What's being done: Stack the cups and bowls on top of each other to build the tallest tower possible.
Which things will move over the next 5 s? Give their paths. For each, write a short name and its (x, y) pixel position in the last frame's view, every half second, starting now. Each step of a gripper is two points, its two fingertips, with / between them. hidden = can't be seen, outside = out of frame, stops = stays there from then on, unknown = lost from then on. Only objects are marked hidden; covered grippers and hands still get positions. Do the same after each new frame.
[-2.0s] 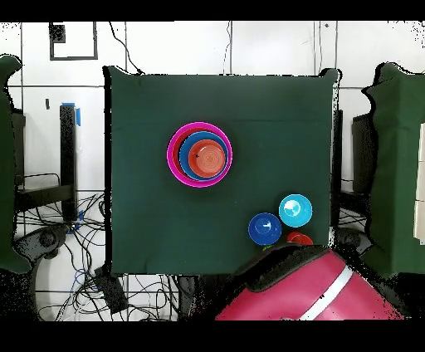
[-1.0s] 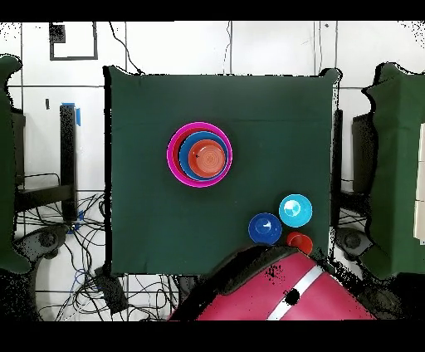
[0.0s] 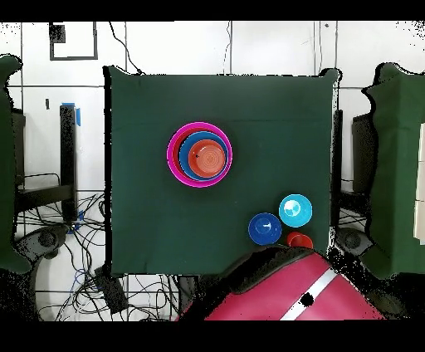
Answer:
light blue bowl: (296, 211) (296, 211) (296, 211) (296, 211) (296, 211) (296, 211) (296, 210) (296, 210) (295, 209) (295, 205) (294, 201)
red cup: (299, 244) (299, 244) (299, 244) (299, 244) (299, 243) (299, 243) (299, 242) (300, 239) (299, 238) (295, 233) (293, 229)
gripper: (307, 274)/(319, 278) (303, 268)/(315, 273) (298, 263)/(310, 267) (289, 255)/(301, 258) (285, 253)/(298, 255) (285, 253)/(298, 255) (285, 252)/(298, 254) (289, 247)/(301, 249) (290, 247)/(303, 248) (282, 240)/(294, 240) (281, 239)/(293, 238)

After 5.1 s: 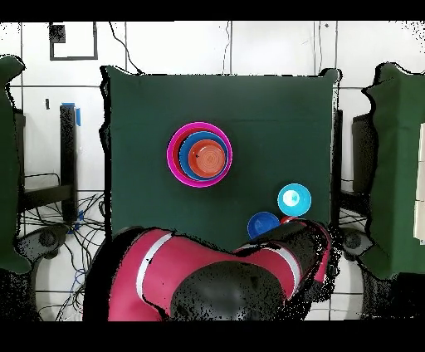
light blue bowl: (294, 200) (294, 199) (294, 192) (293, 187) stops
dark blue bowl: (264, 227) (263, 227) (261, 224) hidden hidden (259, 227) (257, 230) stops
red cup: (292, 228) (292, 228) hidden hidden hidden hidden hidden (265, 201) stops
gripper: (281, 239)/(293, 238) (280, 237)/(293, 236) (282, 232)/(294, 230) (283, 225)/(295, 223) (283, 224)/(295, 222) (280, 223)/(292, 220) (272, 222)/(284, 219) (271, 223)/(284, 221) (272, 222)/(285, 220) (291, 228)/(303, 228) (311, 242)/(323, 246)

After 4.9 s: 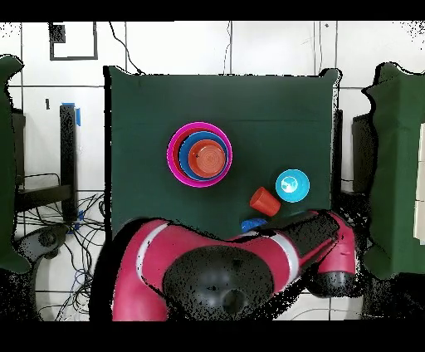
gripper: (308, 238)/(321, 241) (306, 251)/(319, 255) (292, 251)/(305, 253) (282, 244)/(295, 245) (275, 242)/(288, 242) (278, 245)/(291, 245) (287, 248)/(300, 249) (287, 244)/(300, 245) (286, 241)/(299, 241) stops

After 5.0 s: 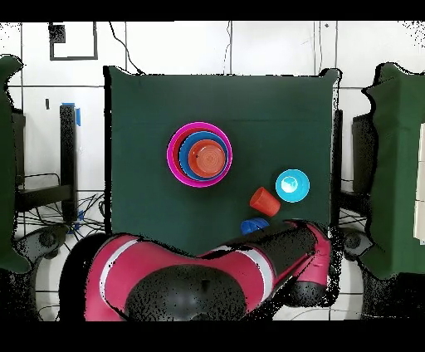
gripper: (287, 241)/(299, 239) (290, 232)/(302, 227) (289, 216)/(300, 211) (292, 218)/(303, 213) (298, 231)/(310, 227) (305, 247)/(318, 244) (308, 249)/(322, 248) (307, 249)/(321, 249) (304, 246)/(318, 246) (296, 237)/(310, 238) (290, 233)/(304, 233)

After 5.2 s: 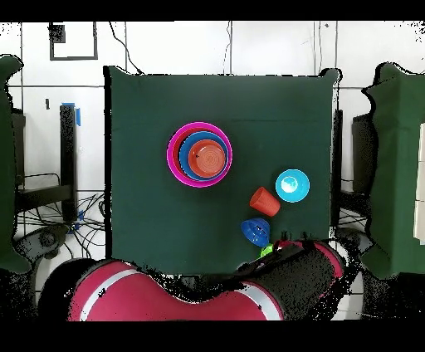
gripper: (288, 232)/(302, 232) (283, 229)/(297, 229) (279, 229)/(293, 227) (282, 236)/(295, 233) (293, 245)/(307, 242) (302, 255)/(316, 251) (310, 249)/(324, 250) (311, 251)/(324, 254) (302, 244)/(315, 247) (295, 240)/(308, 241) (293, 239)/(306, 240)

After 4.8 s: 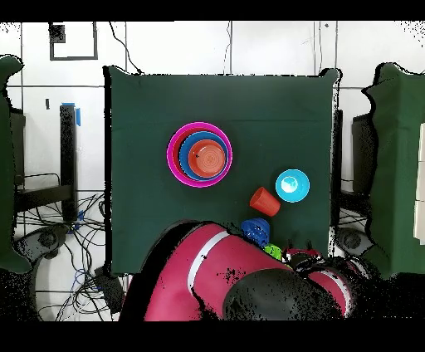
dark blue bowl: (256, 232) (256, 232) (256, 232) hidden hidden hidden (256, 231) (254, 225) (253, 223) (253, 226) (254, 227)
green cup: (272, 256) (272, 256) (272, 256) hidden hidden hidden hidden (269, 244) (270, 244) (272, 241) (283, 232)
gripper: (294, 239)/(306, 240) (293, 239)/(305, 239) (294, 250)/(306, 251) (291, 264)/(303, 266) (287, 270)/(299, 272) (286, 271)/(298, 273) (280, 268)/(292, 270) (272, 260)/(285, 262) (273, 256)/(286, 257) (279, 258)/(292, 260) (282, 258)/(295, 260)

